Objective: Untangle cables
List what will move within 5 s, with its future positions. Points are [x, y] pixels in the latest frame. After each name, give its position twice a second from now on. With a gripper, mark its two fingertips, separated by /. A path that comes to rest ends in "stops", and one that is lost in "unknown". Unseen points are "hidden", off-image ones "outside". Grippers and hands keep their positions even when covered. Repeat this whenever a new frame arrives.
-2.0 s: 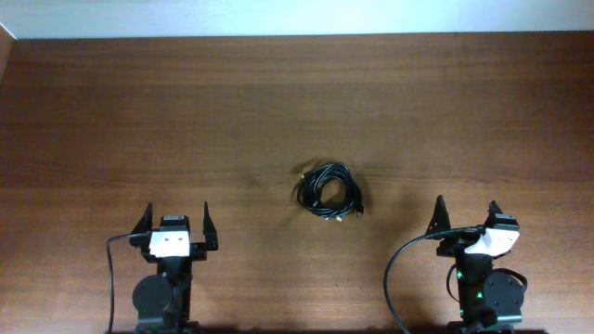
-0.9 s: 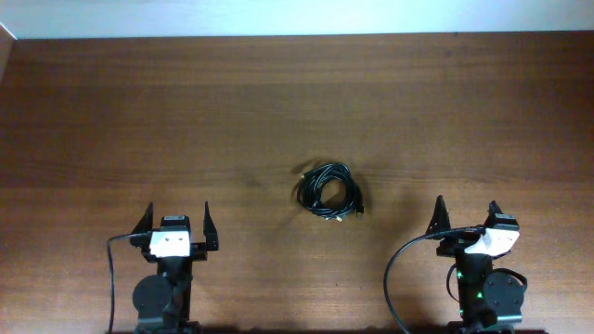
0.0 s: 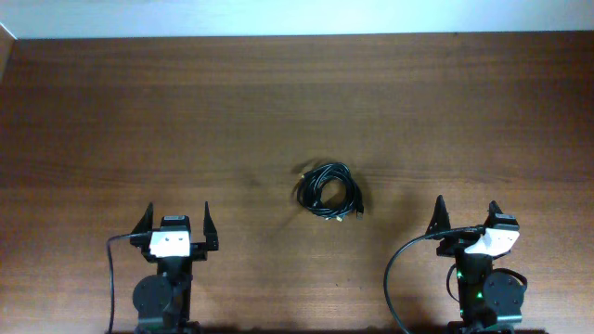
short black cable: [329, 191] [329, 191] [329, 191] [329, 191] [329, 191] [329, 191] hidden hidden hidden hidden [308, 190]
robot's left gripper: [153, 203]/[205, 203] [150, 199]/[203, 198] [139, 190]/[201, 193] [159, 182]/[217, 195] [260, 210]/[276, 282] [228, 72]/[261, 81] [298, 163]/[329, 190] [333, 211]/[360, 244] [342, 233]/[343, 235] [321, 208]/[323, 210] [293, 213]/[296, 214]

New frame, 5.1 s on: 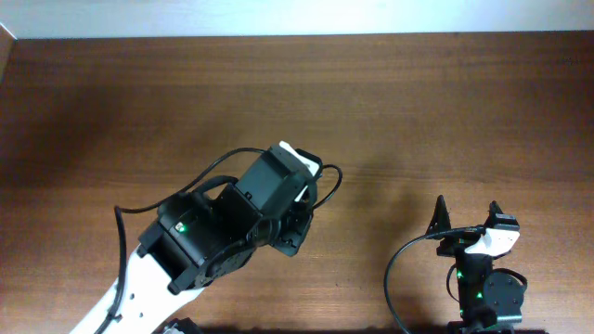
short black cable: [308, 190] [314, 189] [323, 191] [332, 197] [308, 217] [288, 213] [291, 225] [291, 225] [291, 225] [291, 226] [289, 219]
black cable with large plug: hidden hidden hidden [329, 186] [295, 202] [275, 202] [278, 225] [278, 225] [278, 225] [279, 225] [284, 221]
black cable with small plugs: hidden hidden hidden hidden [295, 206] [275, 206] [279, 226] [279, 226] [279, 226] [280, 227] [285, 223]
robot's left gripper: [295, 211]/[297, 212] [302, 207]/[305, 208] [304, 205]/[306, 207] [333, 204]/[334, 206] [294, 182]/[297, 183] [270, 177]/[307, 184] [195, 220]/[244, 192] [249, 222]/[266, 215] [252, 218]/[262, 214] [253, 218]/[259, 215] [263, 209]/[263, 209]
robot's right gripper: [441, 196]/[489, 201] [375, 255]/[380, 237] [375, 193]/[371, 208] [324, 233]/[324, 233] [359, 251]/[360, 251] [373, 208]/[403, 220] [415, 198]/[456, 211] [423, 209]/[464, 222] [423, 211]/[465, 224] [423, 211]/[465, 224] [421, 217]/[462, 229]

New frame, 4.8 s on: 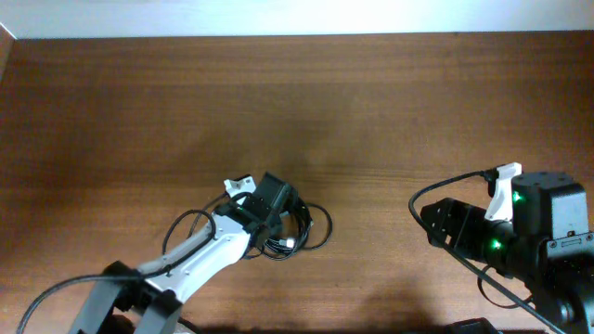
short black cable: [291, 227] [286, 206] [332, 212] [349, 200] [384, 177] [372, 187] [347, 206] [330, 218] stops
black cable with large plug: [281, 227] [288, 211] [331, 212] [346, 197] [383, 175] [372, 187] [349, 208] [333, 221] stops
black cable with small plugs: [282, 229] [289, 213] [334, 220] [349, 207] [385, 180] [374, 191] [349, 211] [333, 223] stops
robot's left gripper: [257, 221]/[257, 221] [255, 208]/[256, 208] [304, 200]/[304, 200] [320, 182]/[321, 182] [212, 174]/[212, 174] [215, 184]/[217, 183] [202, 190]/[234, 184] [198, 195]/[240, 186] [235, 185]/[276, 187] [292, 194]/[334, 210] [294, 199]/[336, 214]
robot's right gripper: [423, 211]/[465, 224] [392, 238]/[423, 238] [394, 260]/[431, 223] [362, 205]/[363, 204] [416, 181]/[417, 181] [385, 186]/[385, 186] [353, 192]/[354, 192] [326, 195]/[366, 196] [412, 247]/[455, 251] [417, 263]/[462, 271] [416, 264]/[460, 274]

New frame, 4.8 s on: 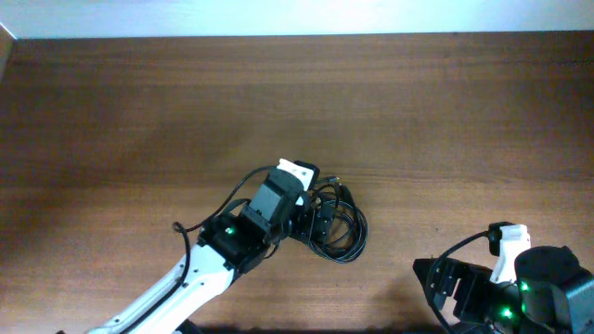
short black cable: [327, 219] [327, 219] [327, 219] [328, 219] [342, 219] [347, 219] [339, 211] [330, 195] [330, 179] [295, 171] [228, 153]
black cable with large plug: [330, 222] [330, 222] [330, 222] [332, 221] [343, 216] [348, 213] [344, 203] [337, 187] [339, 174] [304, 167] [227, 152]
black cable with small plugs: [331, 224] [331, 224] [331, 224] [333, 224] [344, 227] [349, 228] [347, 228] [362, 214] [408, 185] [367, 174] [243, 182]
robot's left gripper: [294, 197]/[335, 212] [311, 200]/[349, 223] [336, 217]/[357, 233] [343, 235]/[345, 237] [354, 209]/[355, 209] [353, 193]/[353, 193] [346, 174]/[346, 174] [353, 152]/[353, 152] [214, 137]/[214, 137] [175, 164]/[175, 164] [222, 99]/[222, 99]
robot's right gripper: [416, 264]/[460, 274] [416, 264]/[460, 275] [416, 264]/[460, 275] [411, 271]/[455, 287] [409, 272]/[453, 290] [409, 272]/[453, 290] [384, 237]/[420, 249] [363, 227]/[364, 228] [454, 172]/[456, 172] [471, 132]/[475, 133] [495, 117]/[515, 127]

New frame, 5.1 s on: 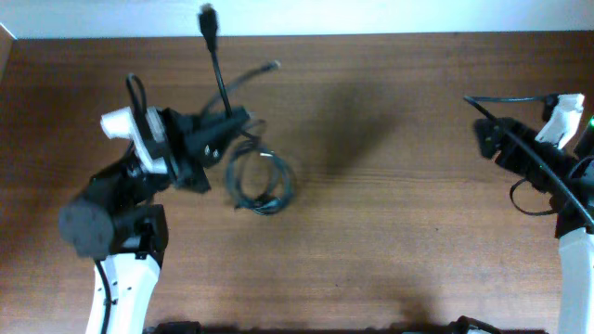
short black cable: [251, 153] [260, 172] [280, 186] [280, 186] [280, 191] [283, 197] [296, 201] [308, 205] [322, 190] [440, 162] hidden
black cable with large plug: [249, 150] [256, 176] [283, 204] [283, 204] [283, 208] [284, 212] [291, 207] [299, 202] [293, 202] [278, 204] [272, 207]
black cable with small plugs: [260, 182] [280, 229] [294, 234] [294, 234] [295, 238] [297, 242] [298, 232] [299, 223] [294, 219] [283, 218] [278, 219]
robot's left gripper: [248, 116]/[248, 116] [215, 72]/[217, 74] [219, 162]/[249, 142] [260, 225]/[296, 207] [255, 259]/[275, 230] [262, 245]/[262, 245] [282, 205]/[282, 205] [279, 211]/[279, 211] [270, 217]/[270, 217] [213, 211]/[213, 211] [202, 218]/[243, 196]
robot's right gripper: [473, 123]/[499, 135] [332, 205]/[358, 196] [381, 180]/[416, 184] [394, 224]/[433, 223] [395, 231]/[433, 232] [389, 237]/[427, 244] [380, 228]/[412, 234] [318, 225]/[338, 225] [316, 223]/[316, 223] [487, 136]/[488, 136] outside

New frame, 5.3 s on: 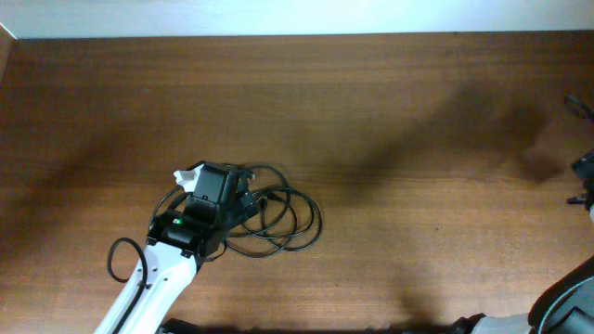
black cable with large plug: [269, 210] [269, 210] [269, 210] [269, 210] [269, 210] [269, 210] [269, 210] [269, 210] [271, 210] [237, 153] [222, 147]
black cable with small plugs: [277, 220] [277, 220] [277, 220] [277, 220] [277, 220] [277, 220] [277, 220] [277, 220] [280, 221] [268, 204] [272, 205]
robot's left gripper: [203, 218]/[244, 196] [203, 218]/[244, 197] [203, 218]/[244, 197] [203, 218]/[244, 197] [203, 218]/[244, 197] [203, 218]/[244, 197] [203, 218]/[244, 197] [234, 234]/[257, 202] [249, 235]/[249, 234] [212, 152]/[212, 152] [203, 150]/[203, 150]
robot's right gripper: outside outside outside outside outside [468, 200]/[499, 229] [429, 224]/[474, 229] [424, 222]/[467, 231] [424, 223]/[467, 232] [416, 221]/[455, 231] [306, 275]/[312, 226]

